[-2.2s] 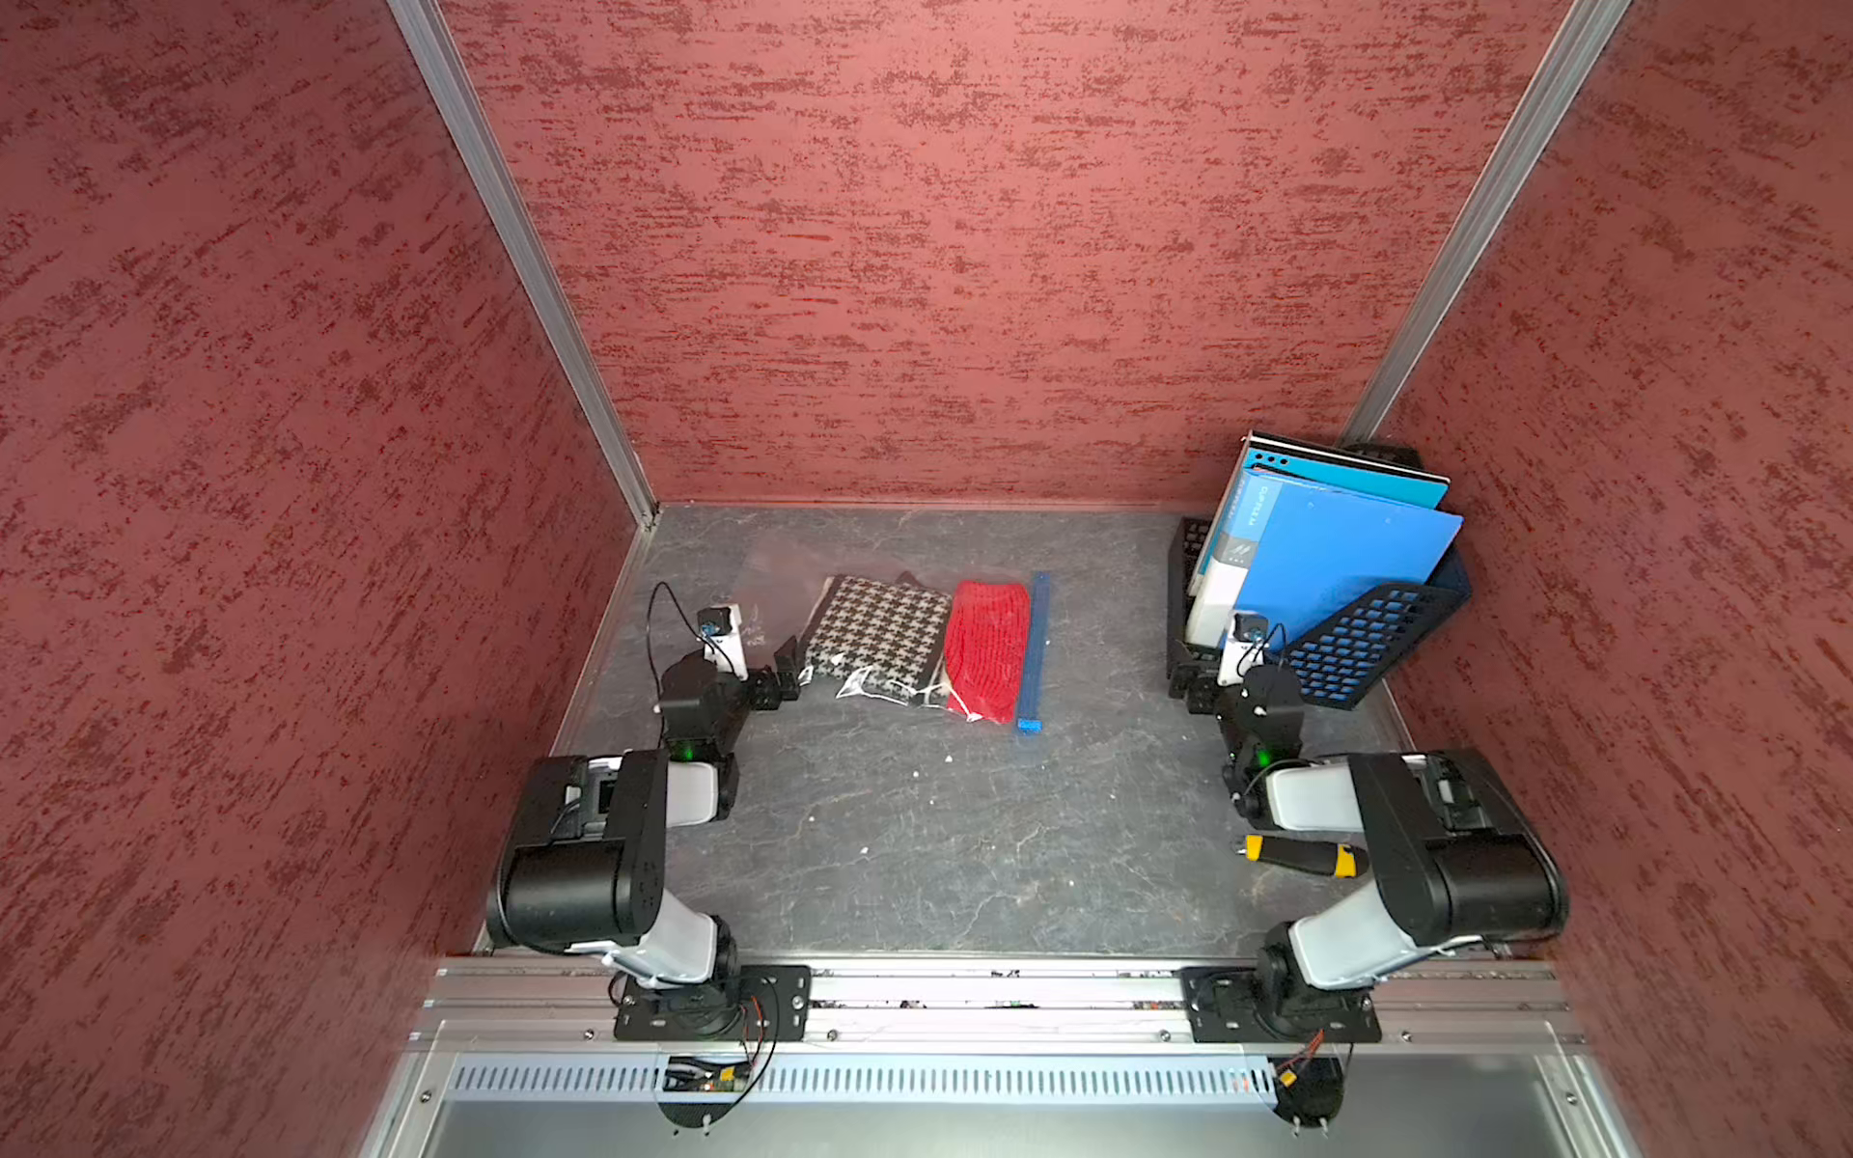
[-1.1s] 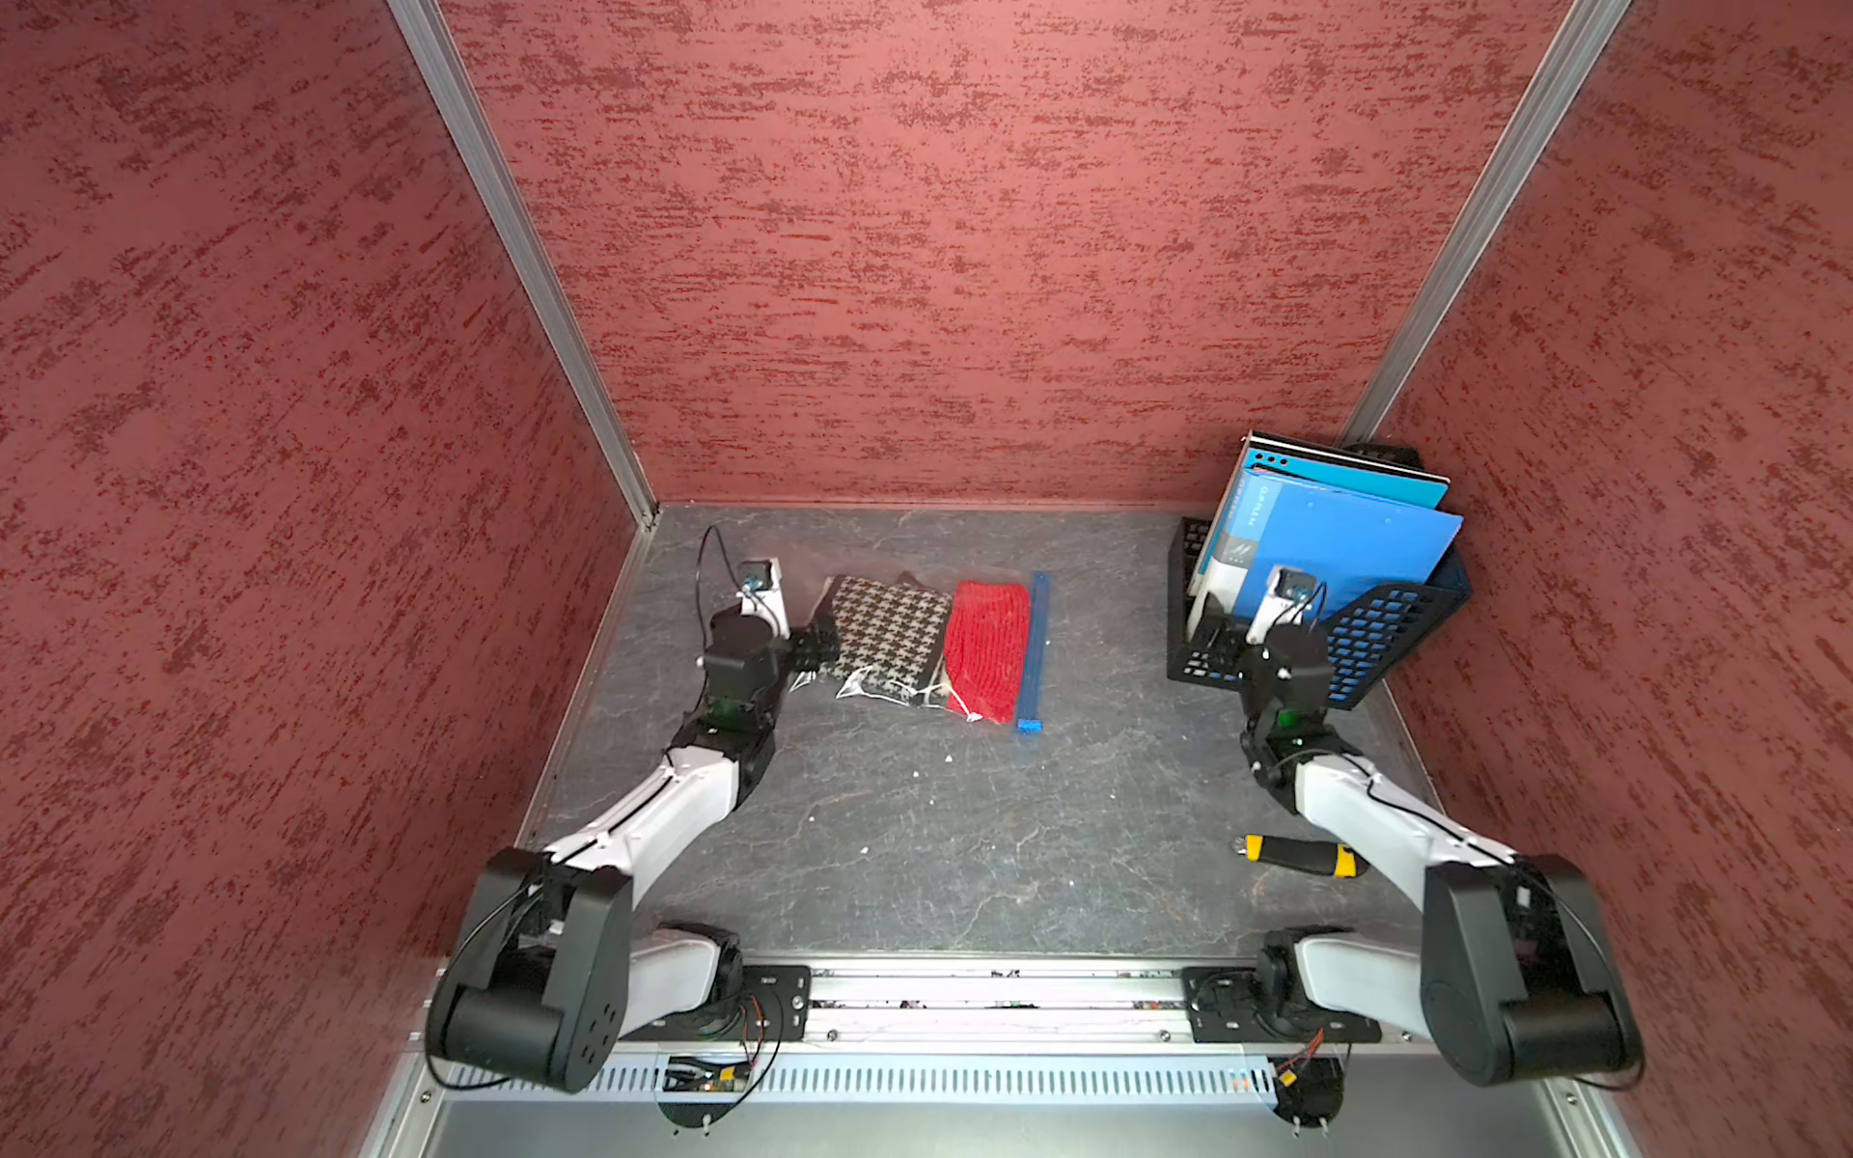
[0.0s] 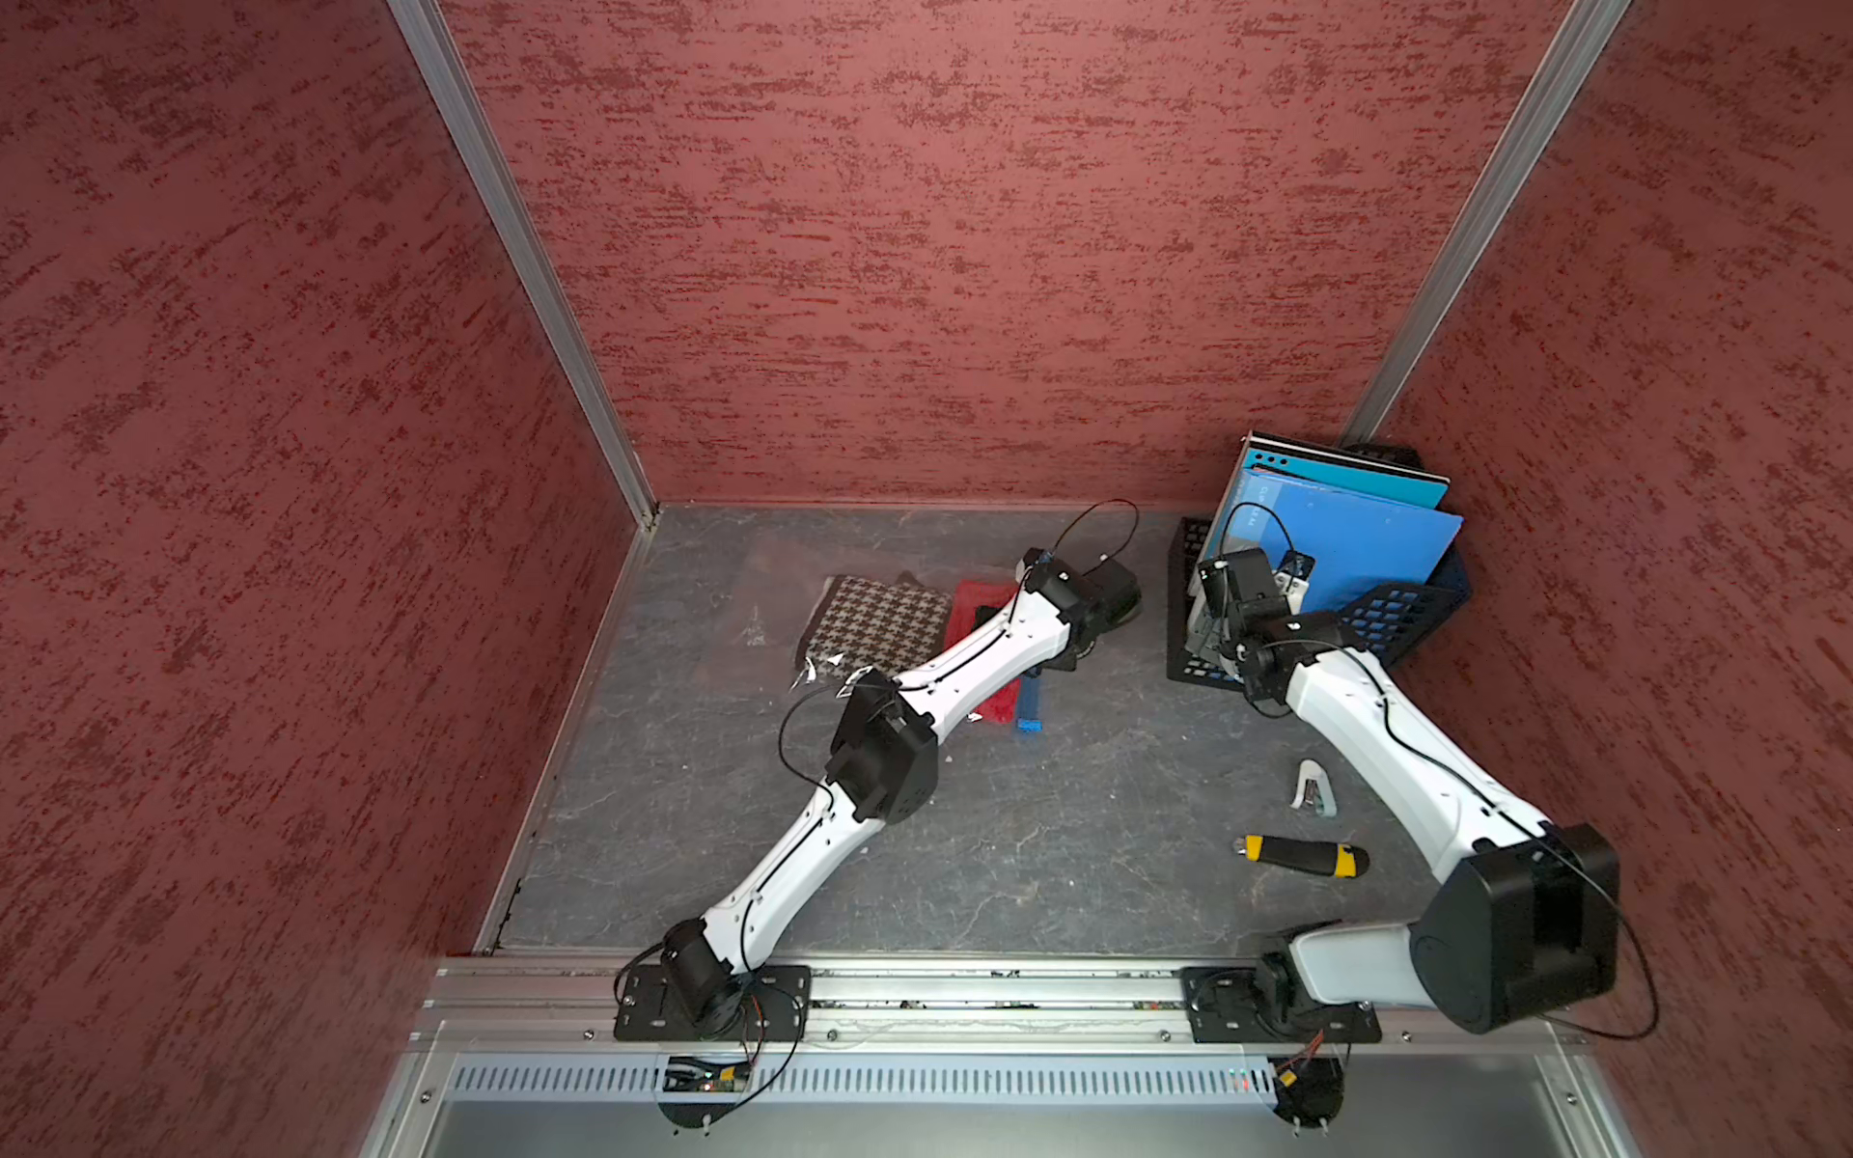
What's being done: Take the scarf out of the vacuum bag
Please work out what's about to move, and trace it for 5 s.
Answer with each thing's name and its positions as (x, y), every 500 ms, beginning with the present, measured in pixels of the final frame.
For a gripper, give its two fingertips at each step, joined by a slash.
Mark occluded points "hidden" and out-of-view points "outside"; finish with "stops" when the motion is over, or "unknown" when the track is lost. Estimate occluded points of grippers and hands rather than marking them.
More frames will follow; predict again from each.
robot's left gripper: (974, 630)/(1034, 644) (998, 643)/(1059, 662) (1015, 617)/(1074, 639) (1000, 622)/(1051, 644) (994, 623)/(1042, 647) (994, 632)/(1038, 656) (998, 636)/(1031, 654) (995, 628)/(1032, 646) (995, 626)/(1034, 644) (1004, 641)/(1042, 660) (1006, 642)/(1033, 657)
robot's right gripper: (1219, 632)/(1294, 664) (1207, 641)/(1280, 674) (1181, 647)/(1251, 679) (1168, 638)/(1236, 670) (1163, 636)/(1230, 668) (1158, 633)/(1223, 664) (1152, 637)/(1216, 667) (1139, 642)/(1203, 669) (1116, 653)/(1177, 677) stops

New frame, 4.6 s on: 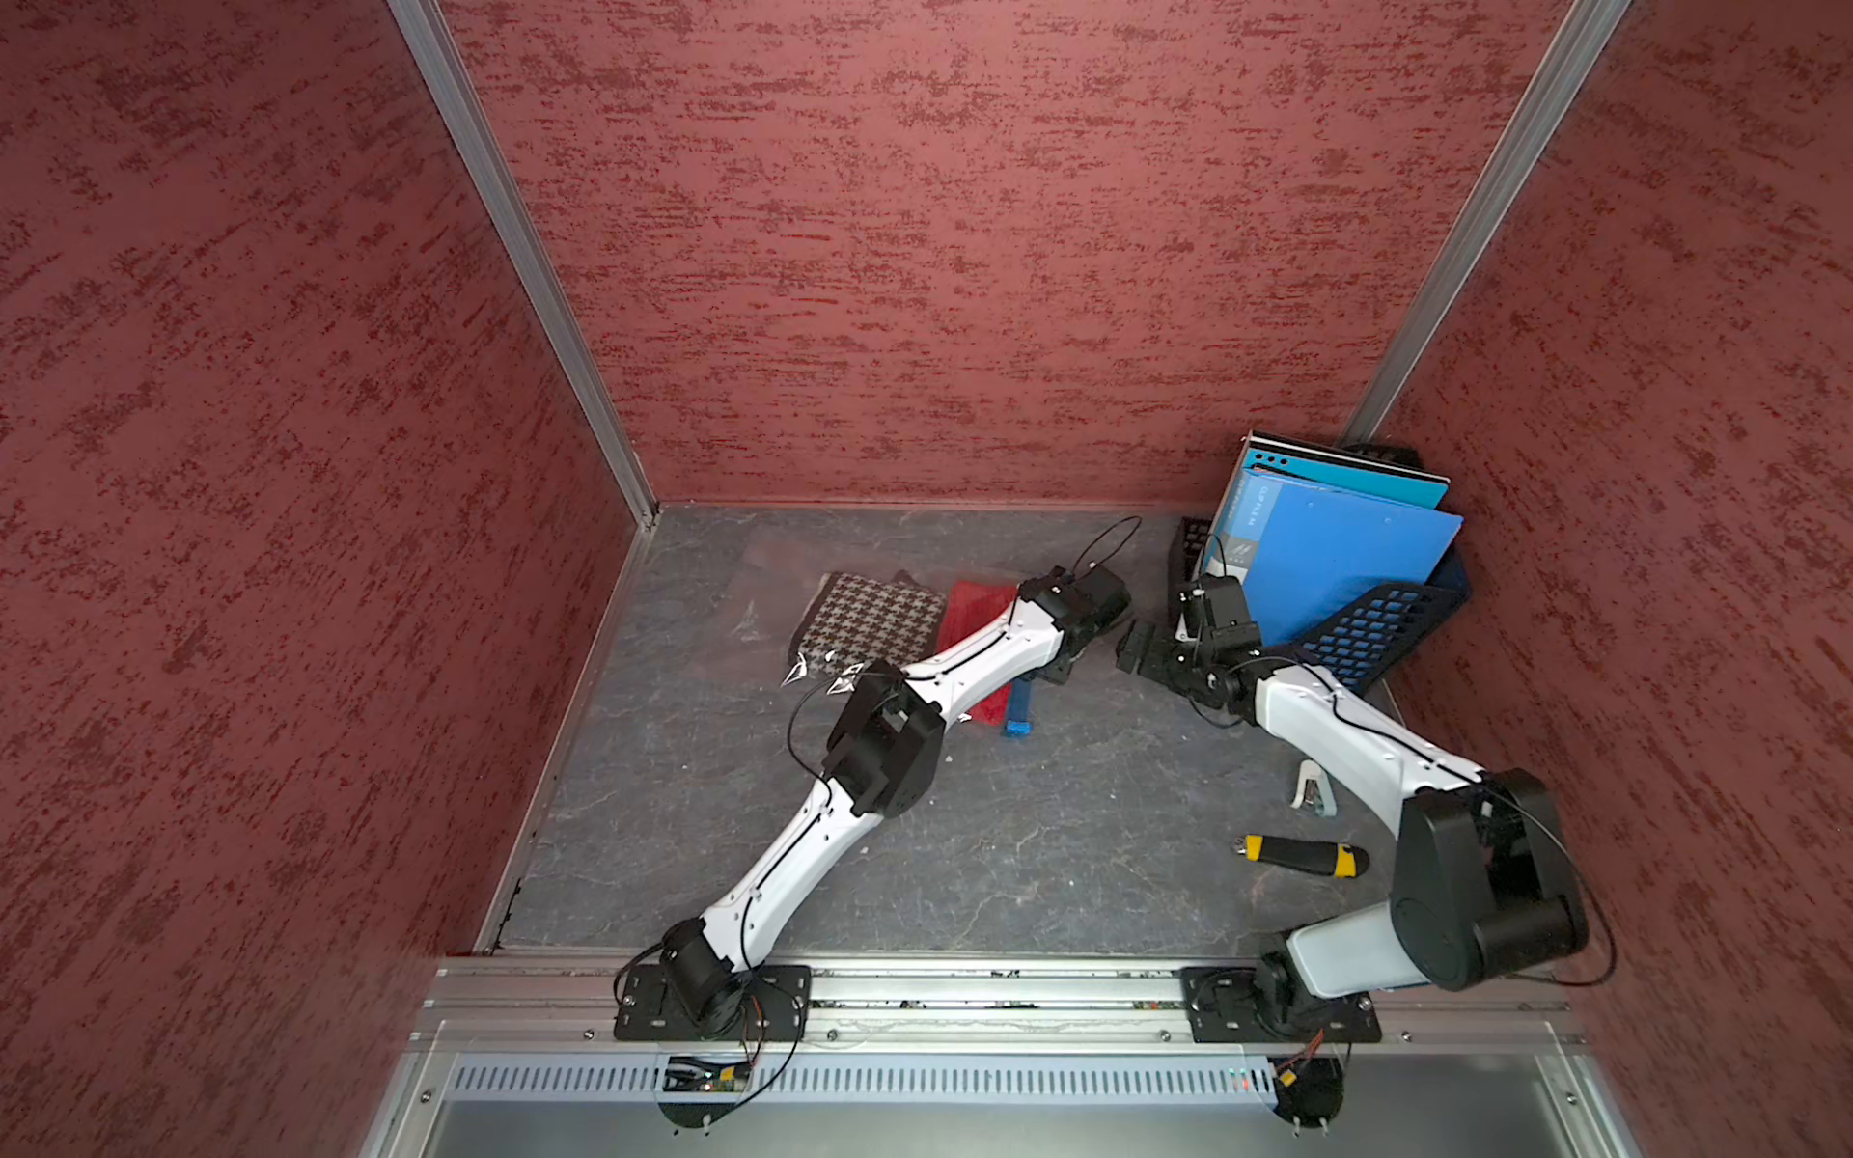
red cloth: (976, 648) (973, 646) (973, 646) (970, 643) (968, 643) (970, 641) (973, 640) (973, 643) (982, 657) (1034, 628) (1061, 620)
robot's left gripper: (1002, 639)/(1039, 659) (1007, 645)/(1030, 658) (1013, 647)/(1014, 647) (1006, 633)/(1007, 634) (1004, 639)/(1005, 640) (1005, 627)/(1006, 627) (1010, 621)/(1011, 621) (1008, 623)/(1009, 623) (1003, 630)/(1004, 631) (967, 625)/(968, 625) (947, 626)/(948, 626)
robot's right gripper: (1120, 648)/(1181, 673) (1115, 643)/(1174, 668) (1104, 652)/(1144, 670) (1046, 654)/(1068, 671) (1018, 633)/(1028, 645) (1004, 638)/(1015, 650) (1005, 646)/(1021, 660) (992, 649)/(993, 650) (1018, 651)/(1019, 651) (1066, 635)/(1067, 635) (1108, 607)/(1108, 607)

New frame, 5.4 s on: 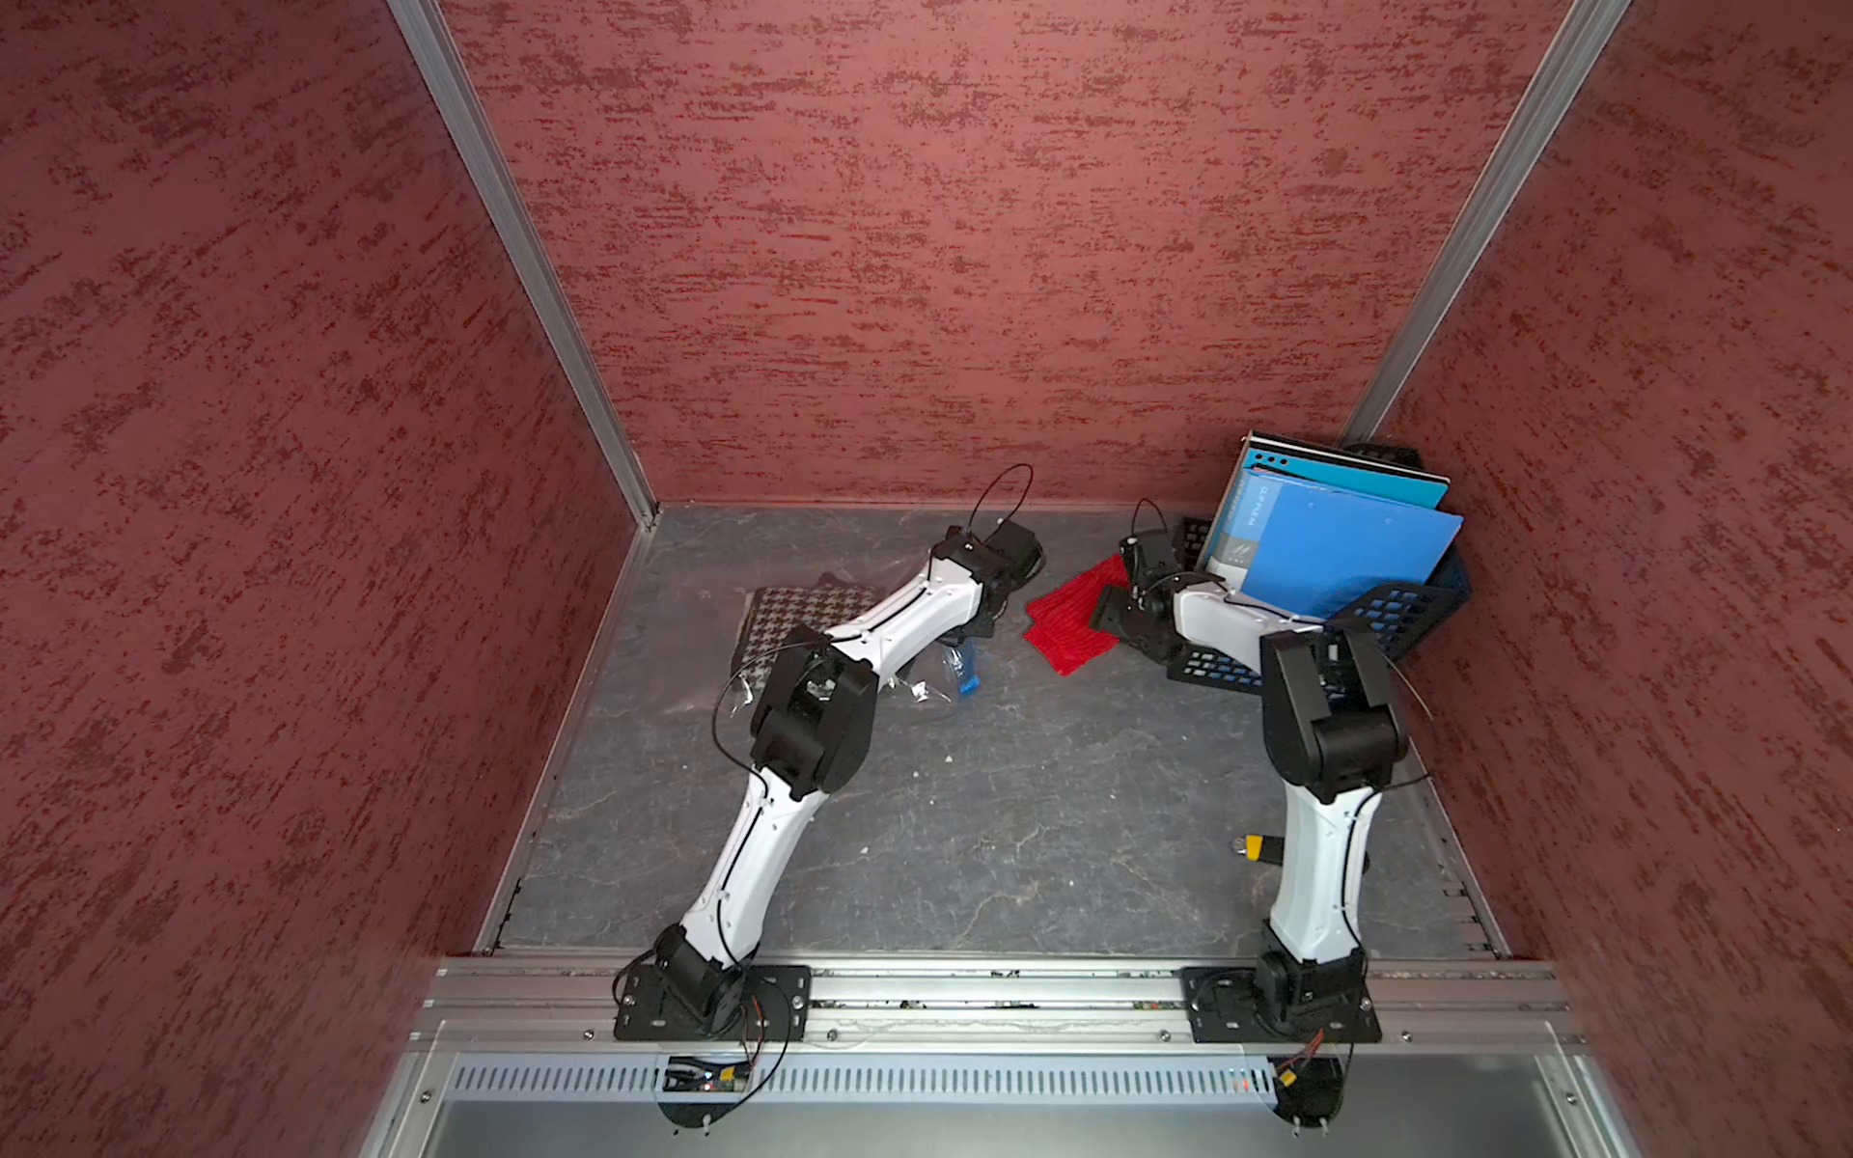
clear vacuum bag with blue zipper: (831, 637) (841, 637) (848, 637) (848, 644) (847, 664) (857, 673) stops
black and white houndstooth scarf: (811, 640) (822, 640) (831, 640) (833, 650) (839, 675) (853, 686) stops
robot's left gripper: (937, 616)/(938, 616) (975, 620)/(976, 620) (973, 619)/(974, 619) (982, 617)/(983, 617) (984, 614)/(985, 614) (987, 616)/(988, 616) (1004, 621)/(1005, 621) (1010, 631)/(1011, 631) (1003, 667)/(1004, 667) (995, 676)/(996, 676) (997, 616)/(998, 616)
robot's right gripper: (1098, 620)/(1142, 640) (1005, 633)/(1033, 652) (975, 621)/(990, 637) (950, 638)/(966, 654) (924, 641)/(937, 657) (928, 653)/(942, 666) (953, 665)/(978, 679) (970, 669)/(993, 682) (978, 634)/(987, 650) (962, 651)/(974, 662) (972, 682)/(987, 692)

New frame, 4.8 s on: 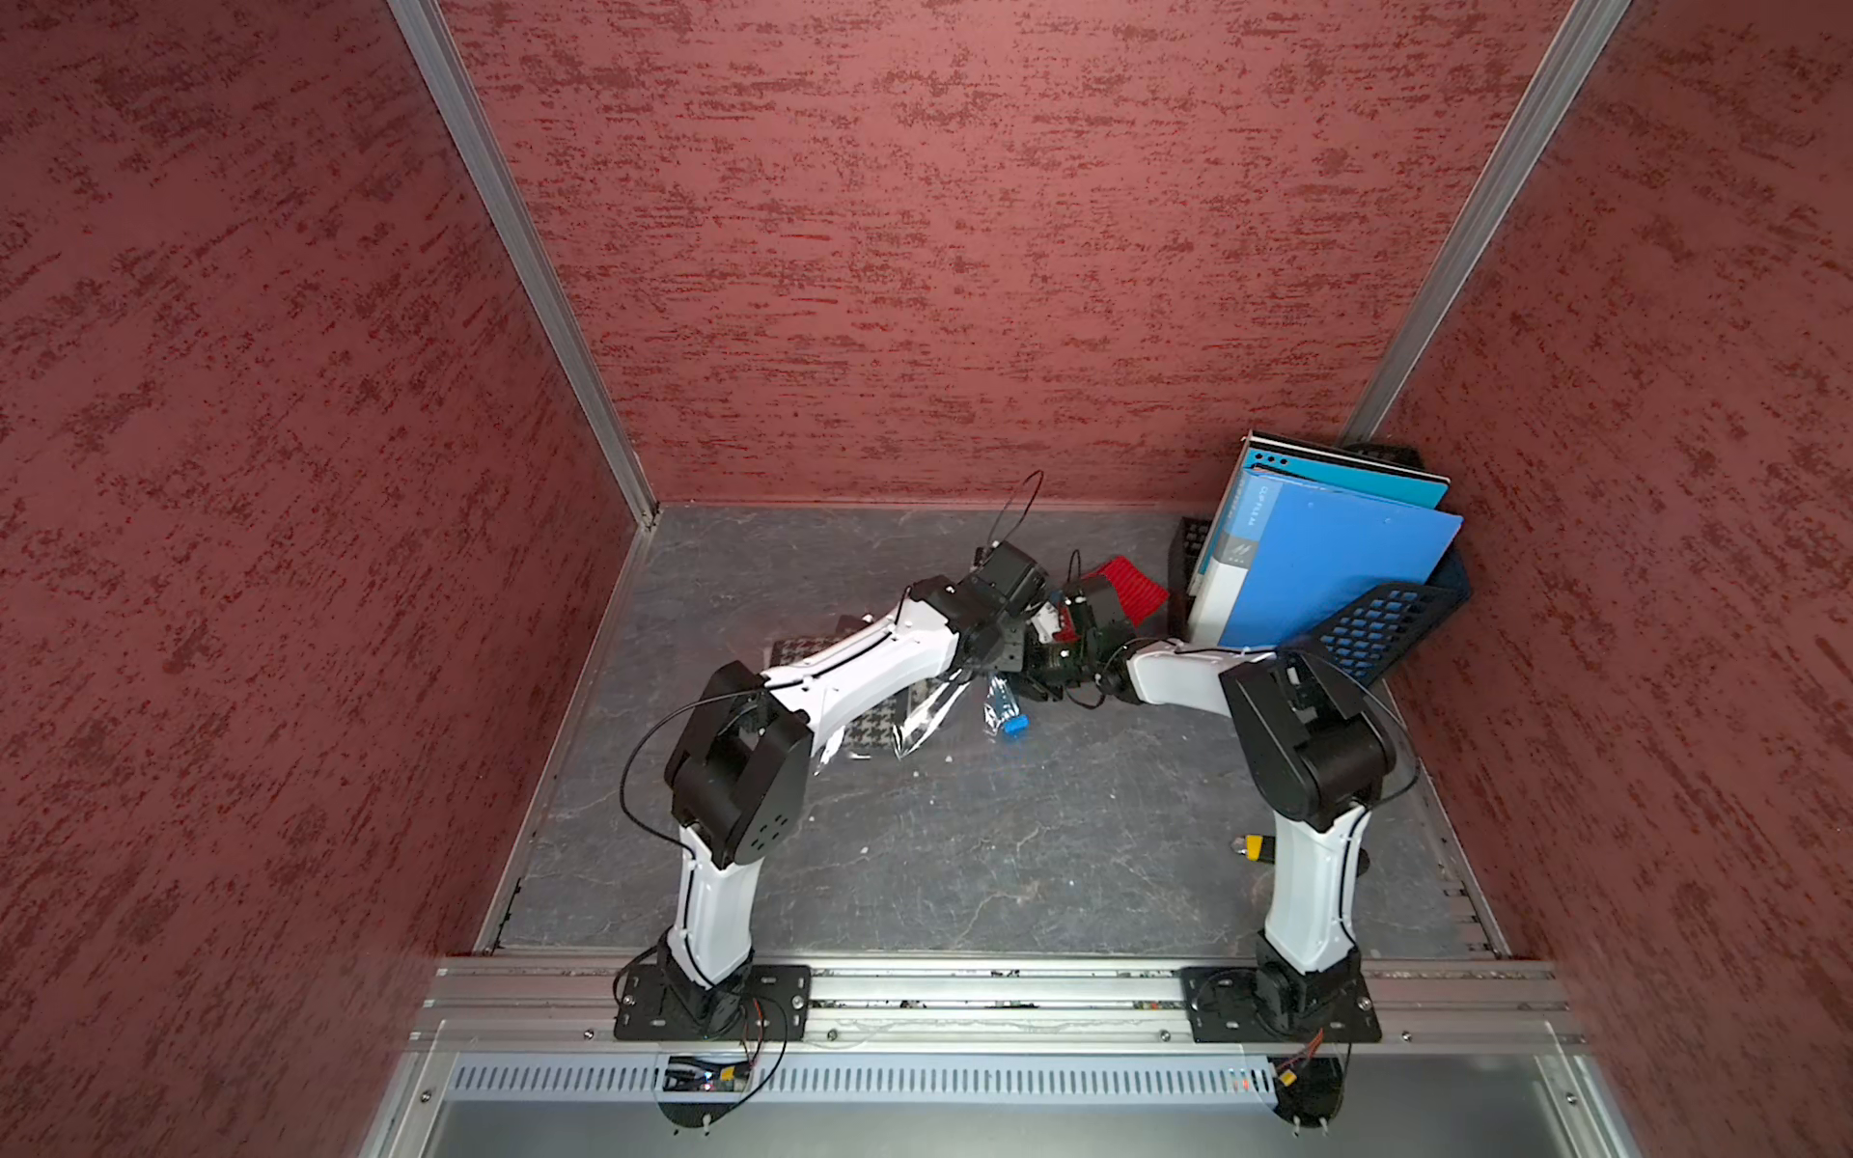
clear vacuum bag with blue zipper: (854, 680) (869, 670) (869, 668) (869, 666) (889, 666) (918, 663) (905, 663) (903, 663) (933, 666) (947, 669) (930, 667)
black and white houndstooth scarf: (845, 692) (864, 680) (865, 680) (866, 680) (889, 675) (932, 669) (930, 669) (951, 665) (973, 665) stops
robot's left gripper: (988, 646)/(989, 646) (1002, 628)/(1002, 628) (1006, 636)/(1007, 636) (1009, 638)/(1010, 638) (1021, 642)/(1022, 642) (1016, 656)/(1017, 656) (996, 659)/(997, 659) (993, 648)/(994, 648) (899, 599)/(931, 595) (833, 676)/(833, 676) (813, 667)/(813, 667)
robot's right gripper: (973, 669)/(988, 680) (969, 679)/(985, 690) (958, 669)/(973, 681) (949, 674)/(949, 675) (985, 679)/(986, 679) (1031, 660)/(1031, 660) (1037, 635)/(1038, 635) (1081, 639)/(1081, 639) stops

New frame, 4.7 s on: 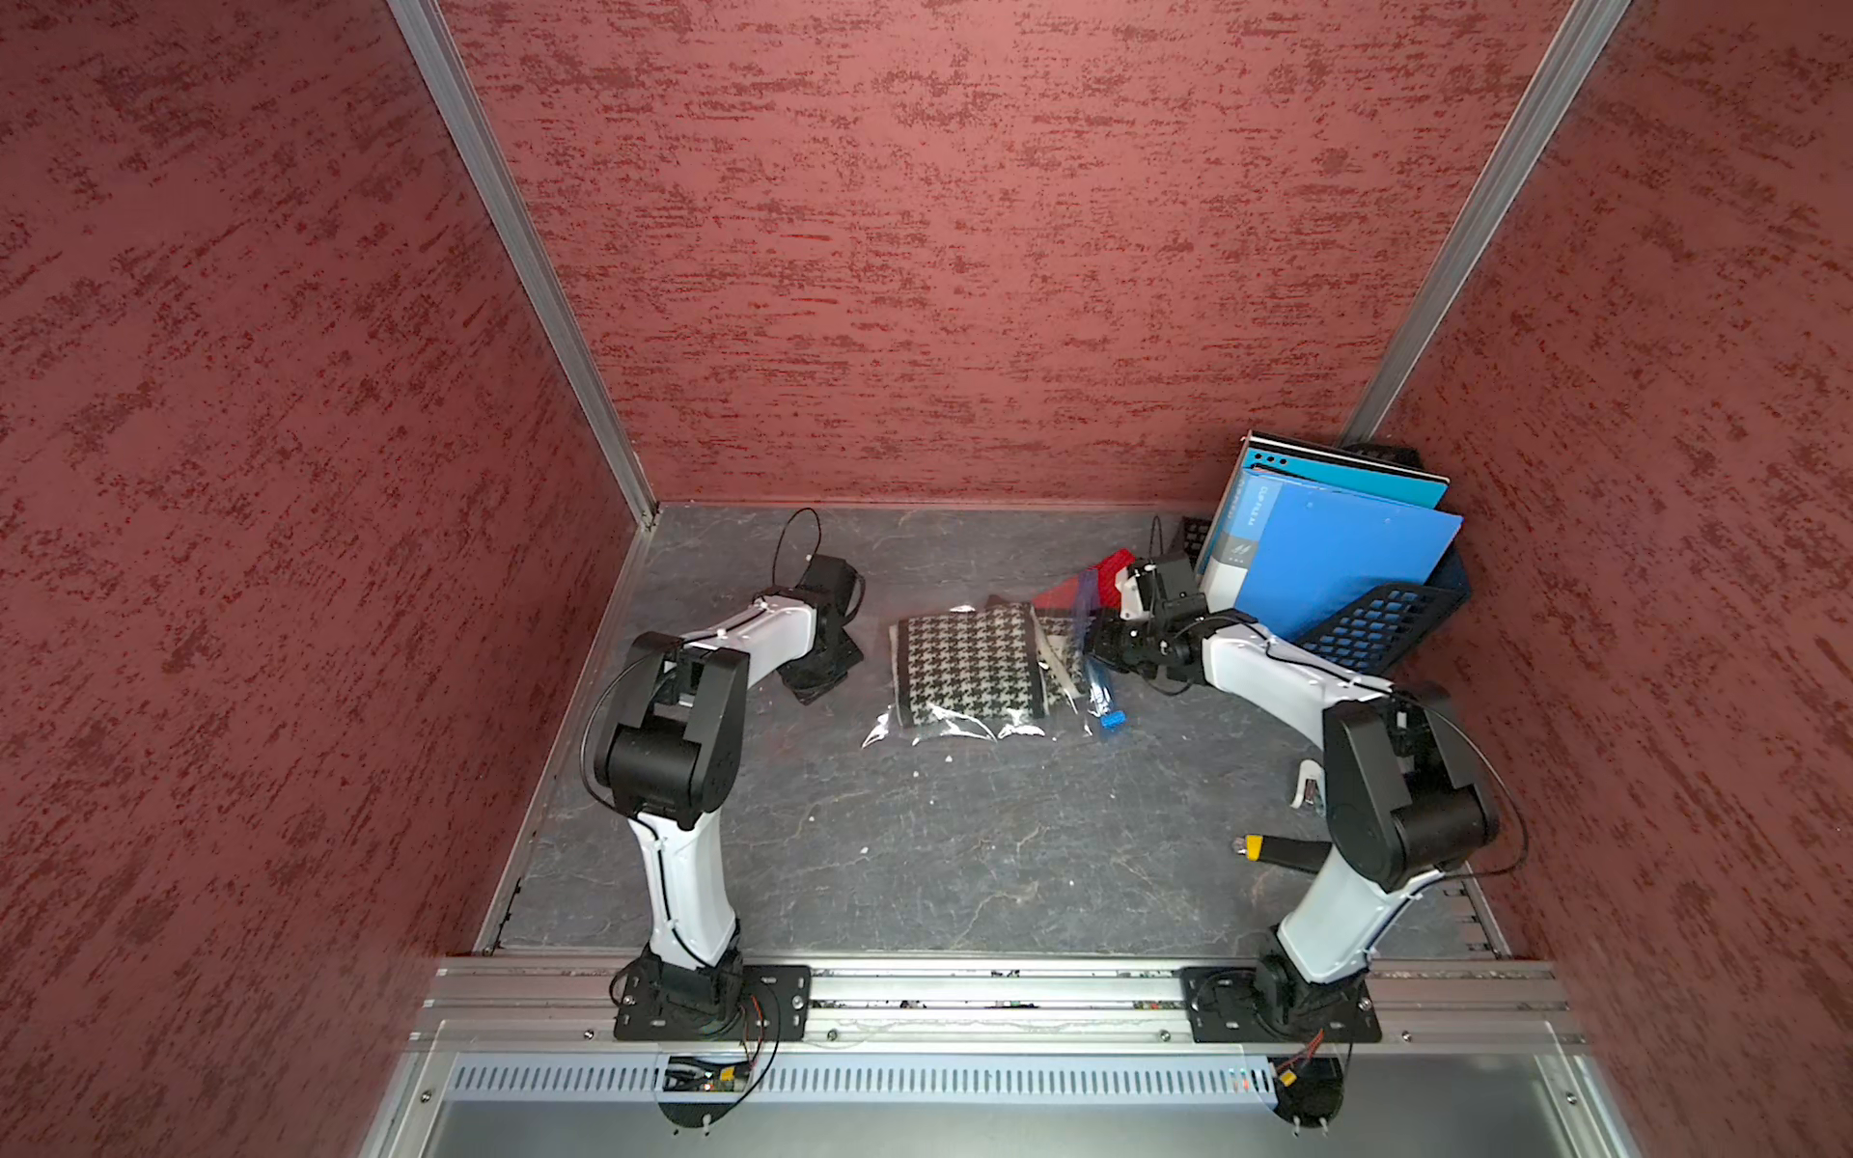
clear vacuum bag with blue zipper: (944, 669) (921, 666) (903, 663) (903, 663) (902, 663) (900, 663) (897, 661) (888, 658) (886, 662) (891, 668) (868, 660)
black and white houndstooth scarf: (979, 666) (983, 666) (990, 666) (996, 667) (995, 669) (993, 669) (986, 666) (987, 665) (1014, 673) (1051, 685) (1054, 688)
robot's left gripper: (824, 681)/(824, 681) (794, 670)/(794, 670) (748, 676)/(748, 676) (800, 673)/(800, 673) (877, 660)/(878, 660) (863, 665)/(863, 665) (863, 667)/(863, 667) (848, 661)/(848, 661) (835, 650)/(835, 650) (866, 666)/(867, 666) (875, 681)/(875, 681)
robot's right gripper: (1085, 646)/(1085, 646) (1086, 650)/(1087, 650) (1105, 654)/(1106, 654) (1077, 670)/(1111, 685) (1059, 658)/(1081, 669) (1051, 670)/(1075, 681) (1028, 669)/(1049, 679) (1028, 671)/(1029, 671) (1076, 673)/(1077, 673) (1115, 695)/(1116, 695) (1111, 690)/(1112, 690)

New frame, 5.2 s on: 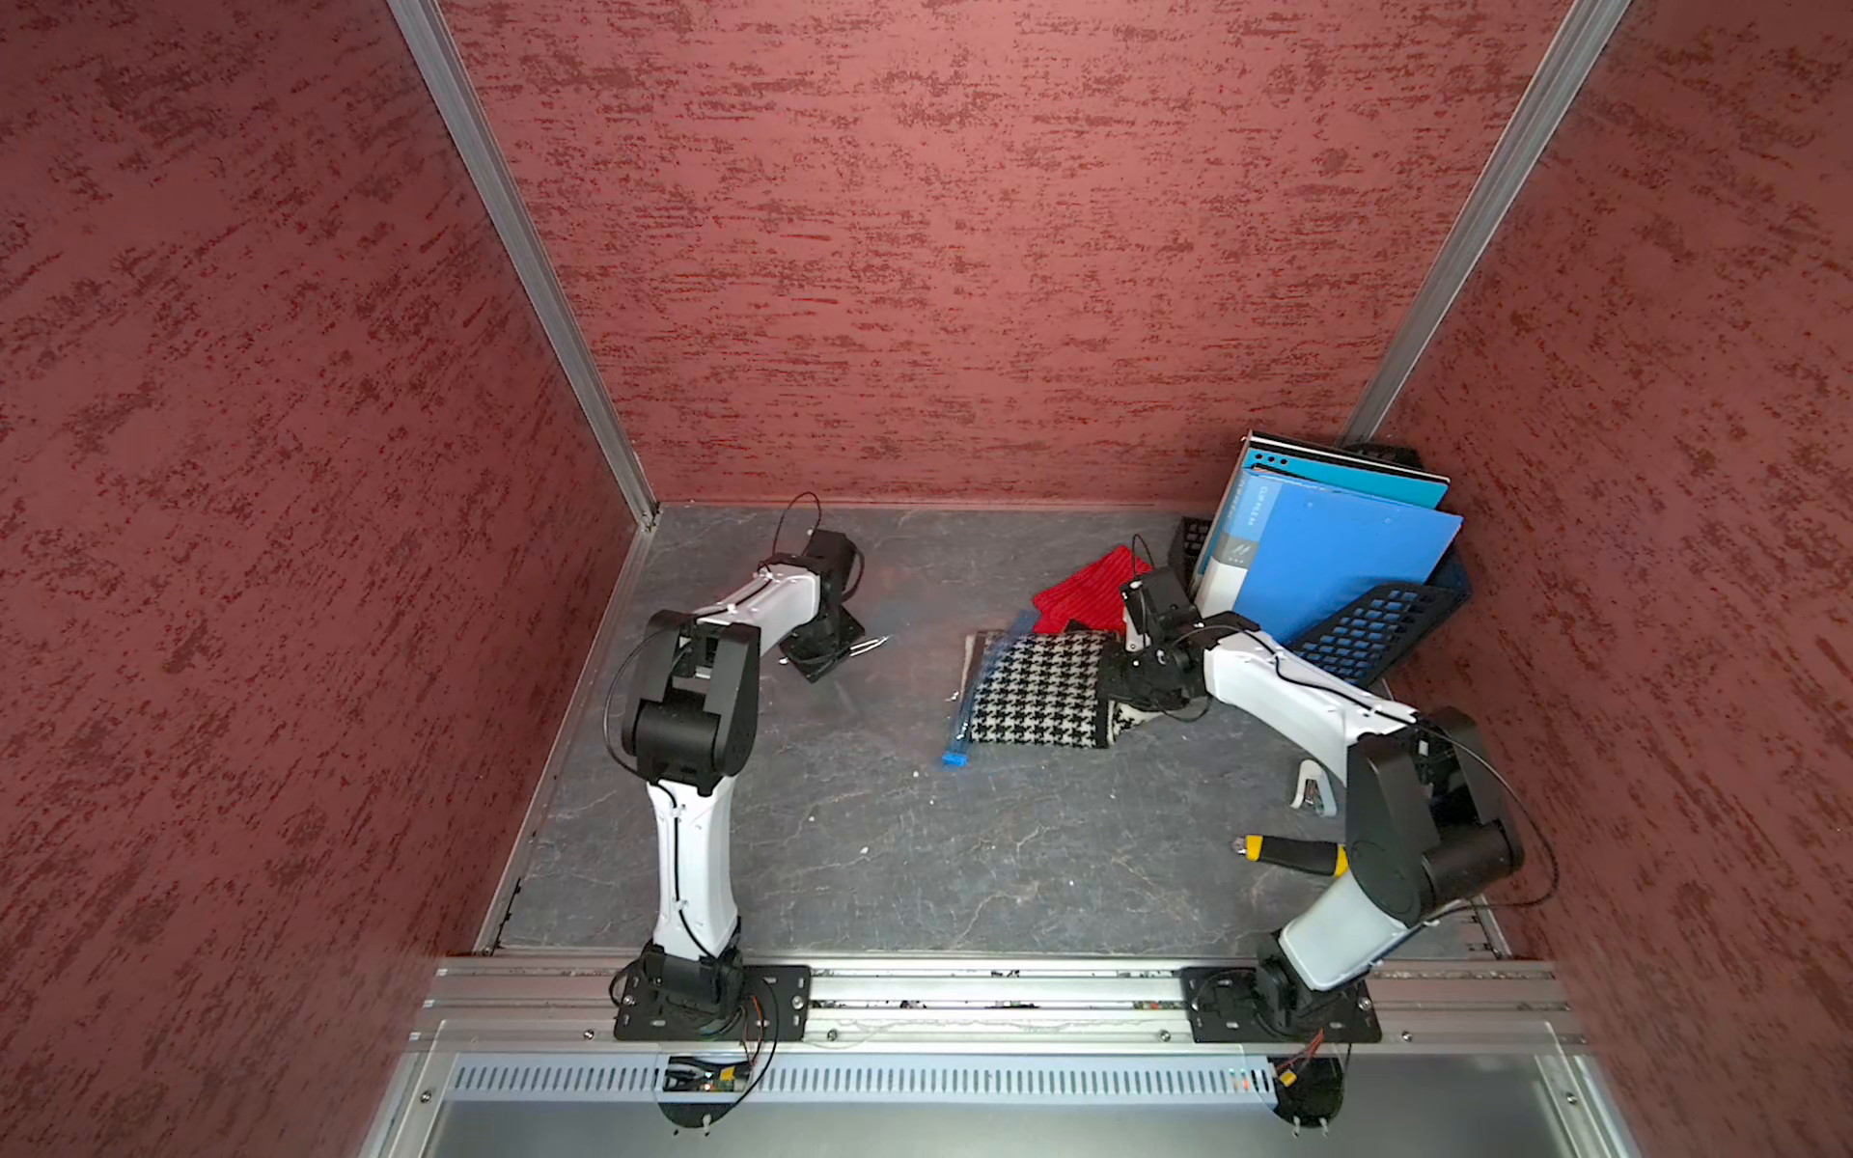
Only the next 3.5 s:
clear vacuum bag with blue zipper: (851, 654) (842, 640) (835, 639) (825, 637) (782, 643) stops
black and white houndstooth scarf: (1054, 689) (1047, 699) (1043, 706) (1063, 724) stops
robot's left gripper: (829, 664)/(829, 664) (786, 628)/(786, 628) (921, 632)/(922, 632) (880, 626)/(880, 626) (825, 631)/(846, 616) (730, 561)/(801, 531) (712, 656)/(782, 649) (726, 661)/(791, 661)
robot's right gripper: (1112, 688)/(1113, 689) (1103, 704)/(1104, 705) (1101, 717)/(1101, 717) (1120, 723)/(1120, 723) (1083, 738)/(1138, 752) (1178, 596)/(1256, 611) (1190, 644)/(1263, 648) (1170, 661)/(1236, 659)

